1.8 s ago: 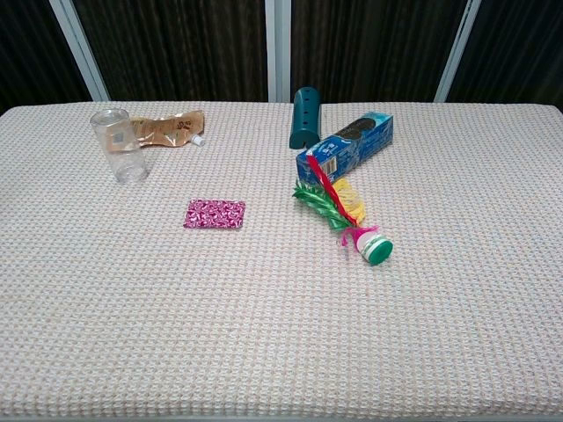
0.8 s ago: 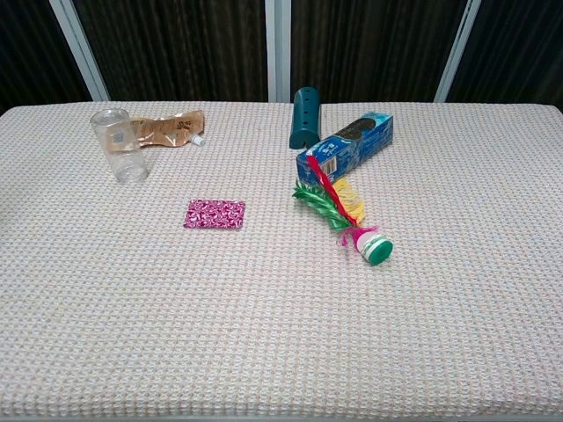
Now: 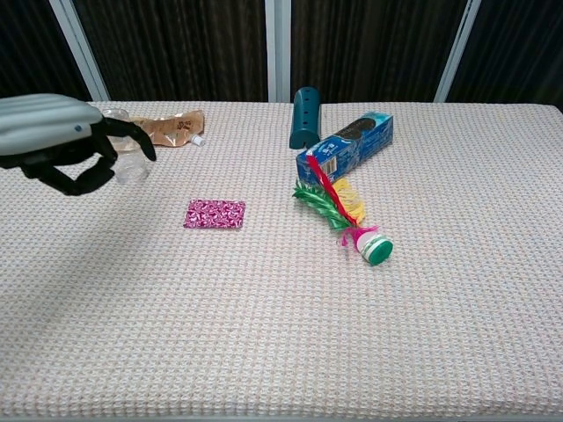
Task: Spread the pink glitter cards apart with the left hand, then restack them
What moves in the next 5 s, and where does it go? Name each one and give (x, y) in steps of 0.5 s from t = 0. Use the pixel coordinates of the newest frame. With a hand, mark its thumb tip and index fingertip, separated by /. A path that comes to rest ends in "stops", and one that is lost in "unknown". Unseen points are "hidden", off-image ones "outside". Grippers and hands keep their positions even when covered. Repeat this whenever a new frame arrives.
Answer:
pink glitter card: (215, 214) (215, 214) (215, 214) (204, 229) (194, 244) (191, 253) stops
pink glitter card: (215, 214) (215, 214) (215, 214) (212, 219) (210, 224) (210, 222) (210, 222) (193, 222) (165, 222) (145, 220) (139, 220)
left robot hand: (112, 173)/(154, 159) (169, 212)/(207, 195) (178, 215)/(211, 202) (165, 230)/(202, 220) (154, 244)/(194, 235) (156, 245)/(197, 235) (192, 222)/(226, 209) (179, 228)/(214, 216) (152, 232)/(187, 221) (135, 216)/(170, 202) (169, 228)/(205, 189)

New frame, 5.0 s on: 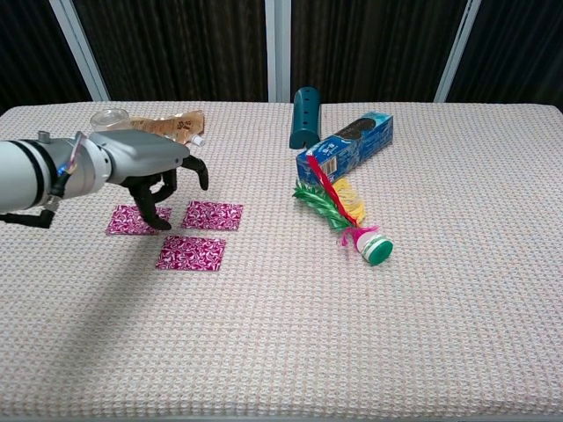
pink glitter card: (213, 215) (213, 215) (213, 215) (214, 215) (210, 212) (198, 212) (187, 227) (181, 248) (186, 250) stops
left robot hand: (169, 228)/(205, 189) (186, 230)/(215, 194) (196, 231)/(220, 198) (199, 230)/(219, 200) (196, 227)/(216, 198) (181, 227)/(202, 196) (170, 243)/(191, 211) (165, 264)/(186, 232) (169, 265)/(191, 232) (170, 266)/(192, 233) (159, 248)/(183, 212)

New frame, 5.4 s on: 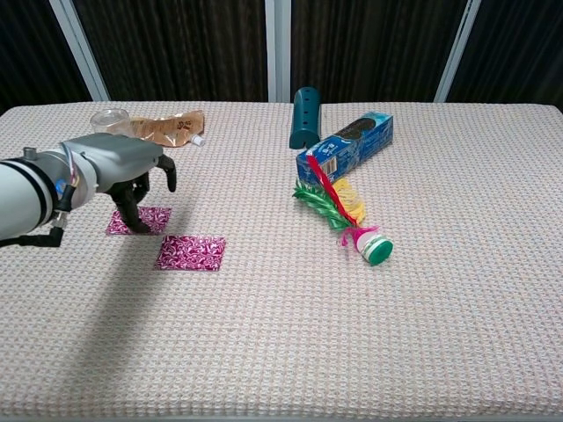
pink glitter card: (139, 220) (139, 220) (139, 220) (143, 218) (161, 220) (182, 234) (187, 245) (191, 247) stops
left robot hand: (149, 230)/(172, 191) (125, 241)/(144, 204) (128, 238)/(144, 205) (132, 235)/(147, 205) (149, 238)/(164, 207) (169, 252)/(184, 220) (175, 262)/(191, 229) (178, 264)/(193, 232) (179, 266)/(196, 232) (168, 241)/(188, 200) (146, 187)/(165, 139)

